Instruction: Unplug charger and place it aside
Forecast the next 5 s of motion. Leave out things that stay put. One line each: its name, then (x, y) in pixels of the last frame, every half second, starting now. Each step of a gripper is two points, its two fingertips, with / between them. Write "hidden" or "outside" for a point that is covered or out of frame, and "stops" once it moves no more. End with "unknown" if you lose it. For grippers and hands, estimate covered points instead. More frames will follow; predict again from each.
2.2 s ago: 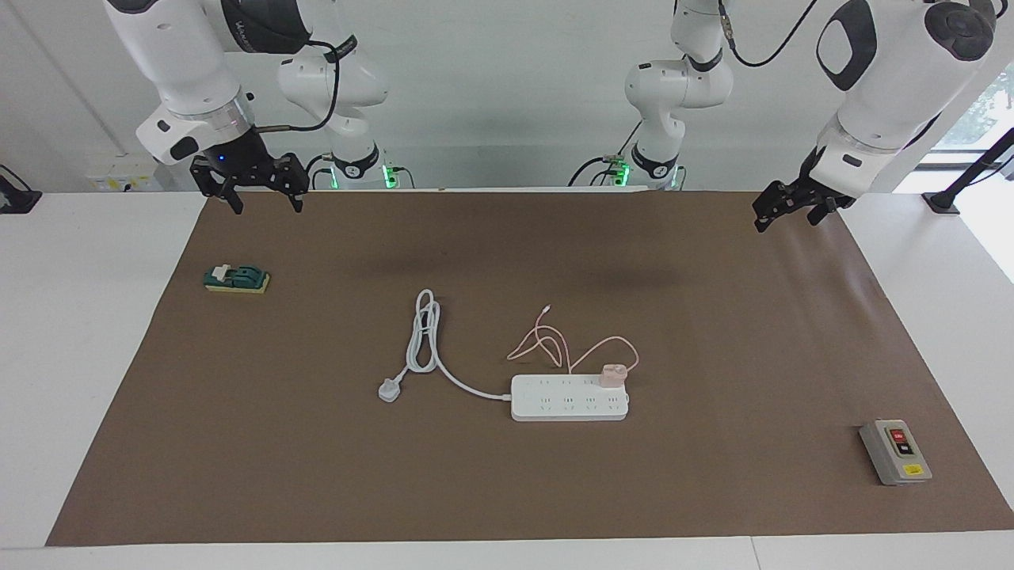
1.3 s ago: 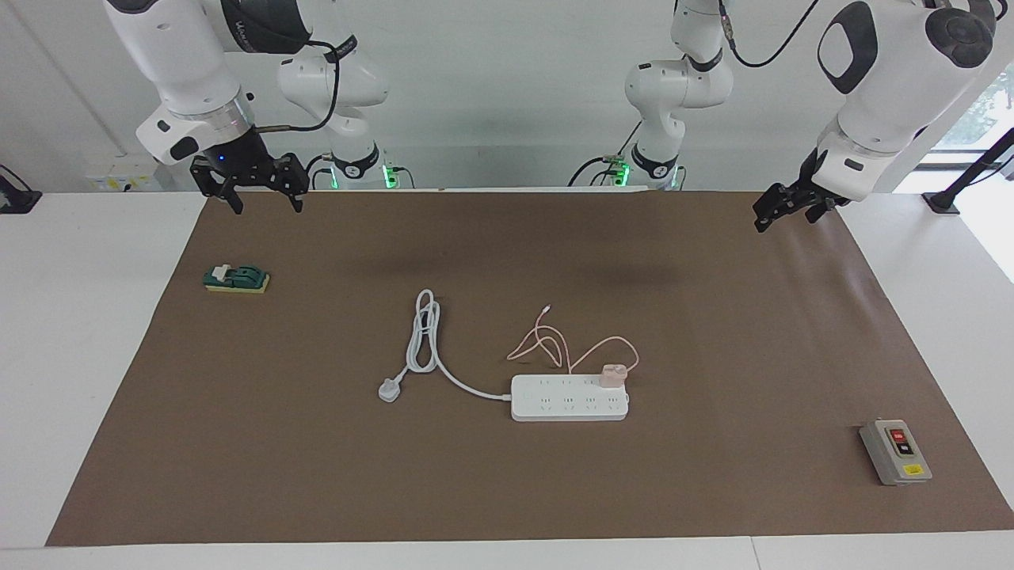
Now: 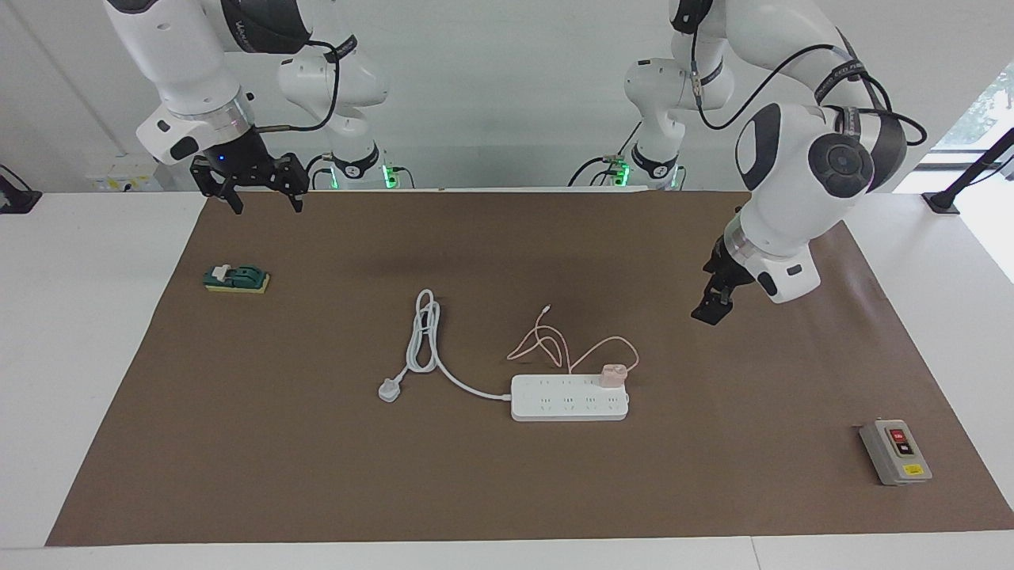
robot's left gripper: (700, 310)/(711, 269) (688, 368)/(683, 320) (666, 389)/(654, 341) (643, 403)/(629, 358) (635, 403)/(621, 359) (630, 398)/(617, 355) stops
robot's right gripper: (243, 210)/(298, 208) (243, 210)/(298, 208) (245, 209)/(299, 207) (248, 209)/(299, 216) (270, 203)/(302, 230) (307, 222)/(321, 259) (367, 274)/(367, 318) (416, 307)/(411, 354) (456, 352)/(455, 400) (505, 361)/(512, 406) (531, 357)/(541, 400)

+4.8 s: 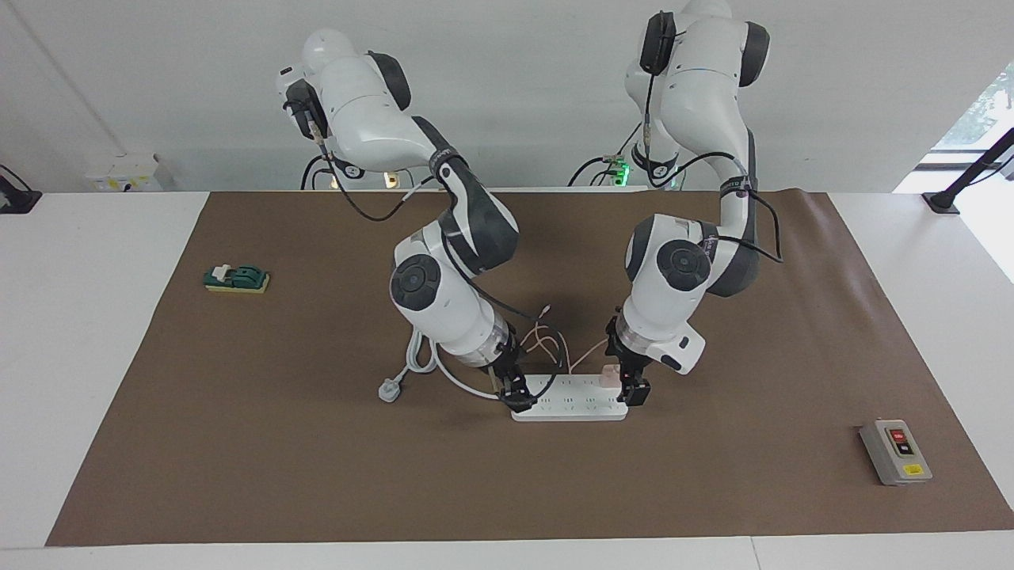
pink charger with cable: (613, 375) (613, 375) (613, 375) (613, 375) (613, 375) (613, 375) (613, 375) (612, 375) (612, 375) (641, 357) (727, 315)
robot's left gripper: (625, 399)/(612, 356) (624, 399)/(612, 358) (624, 400)/(612, 358) (625, 398)/(612, 356) (624, 397)/(612, 356) (624, 397)/(612, 356) (622, 394)/(612, 360) (618, 386)/(614, 372) (618, 386)/(614, 372) (622, 382)/(618, 367) (730, 328)/(726, 313)
robot's right gripper: (525, 357)/(535, 401) (533, 361)/(542, 404) (535, 372)/(542, 415) (539, 370)/(545, 413) (538, 373)/(544, 416) stops

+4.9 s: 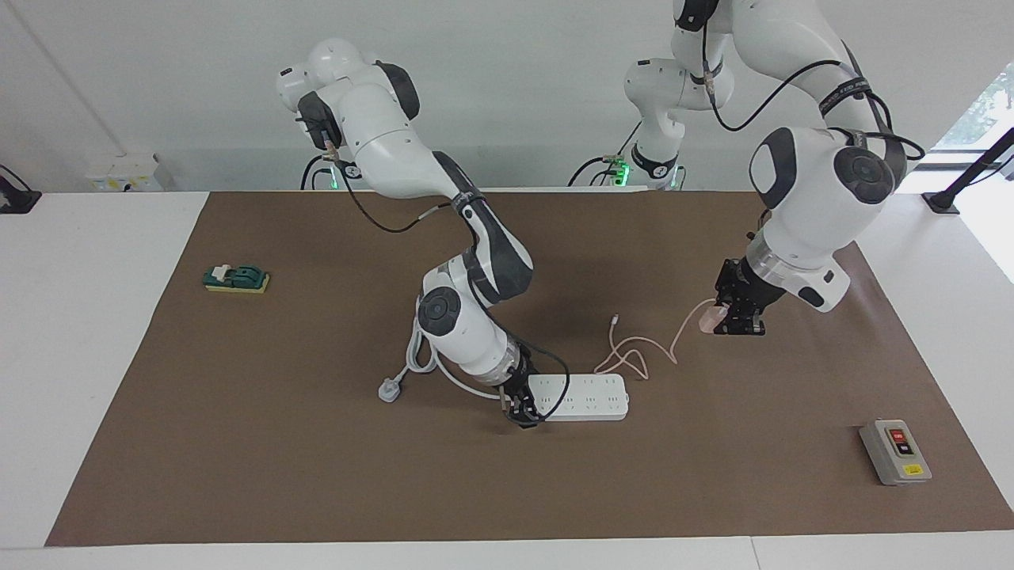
pink charger with cable: (713, 318) (789, 300) (764, 315) (762, 330) stops
robot's left gripper: (718, 332)/(714, 317) (799, 309)/(799, 295) (782, 310)/(787, 296) (779, 311)/(798, 281) (773, 273)/(807, 254) (767, 233)/(806, 220) (755, 234)/(799, 227) (757, 234)/(803, 230) (756, 227)/(805, 224) stops
robot's right gripper: (536, 380)/(540, 419) (518, 357)/(521, 403) (459, 340)/(464, 386) (318, 315)/(343, 351) (233, 253)/(288, 263) (231, 211)/(287, 212) (222, 216)/(278, 218) (210, 222)/(267, 226) (215, 223)/(272, 226) (229, 223)/(286, 222) (236, 222)/(292, 221)

